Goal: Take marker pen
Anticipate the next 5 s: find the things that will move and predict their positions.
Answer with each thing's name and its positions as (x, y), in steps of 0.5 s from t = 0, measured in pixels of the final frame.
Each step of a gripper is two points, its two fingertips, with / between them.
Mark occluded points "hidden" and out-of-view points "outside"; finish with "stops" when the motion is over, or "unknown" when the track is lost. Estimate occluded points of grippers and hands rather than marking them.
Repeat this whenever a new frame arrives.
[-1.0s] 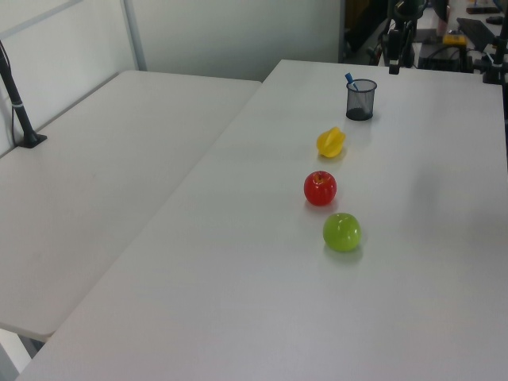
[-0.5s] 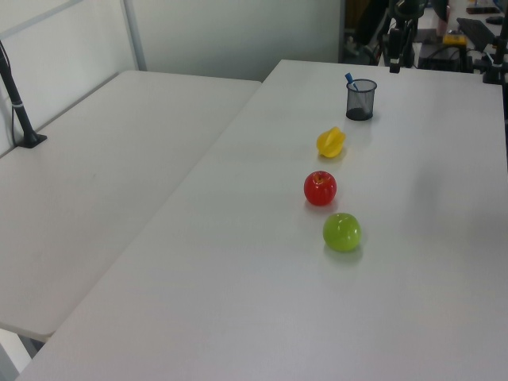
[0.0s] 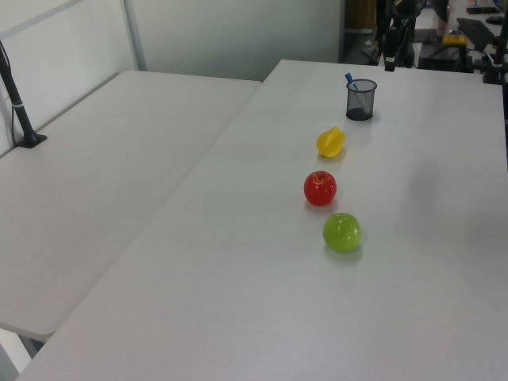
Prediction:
blue and white marker pen: (358, 95) (358, 95) (358, 95) (358, 95) (358, 95) (358, 95) (359, 95) (360, 93) (357, 84) (353, 60) (354, 39)
gripper: (400, 56)/(389, 70) (396, 53)/(384, 66) (383, 37)/(367, 49) (374, 39)/(356, 50) (367, 50)/(348, 60) (364, 65)/(347, 73) (358, 73)/(348, 77) (353, 73)/(349, 75) (350, 67)/(347, 69) (347, 33)/(343, 34) (346, 12)/(343, 13)

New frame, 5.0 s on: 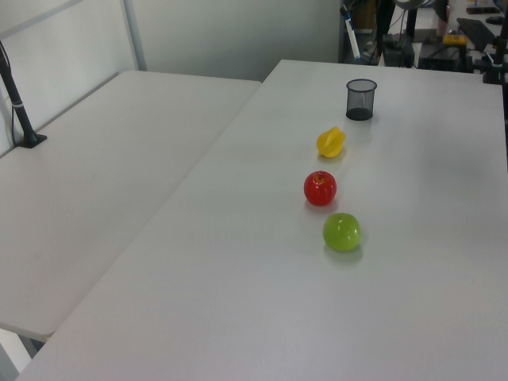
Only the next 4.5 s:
blue and white marker pen: (352, 38) (369, 46) (382, 75) (383, 107) (381, 137) (379, 165) (376, 179) stops
gripper: (346, 11)/(342, 12) (357, 22)/(353, 23) (362, 54)/(359, 56) (360, 92)/(357, 94) (354, 123)/(351, 125) (353, 158)/(351, 162) (351, 167)/(349, 171) (352, 164)/(345, 175) (350, 141)/(336, 158) (376, 86)/(360, 99)

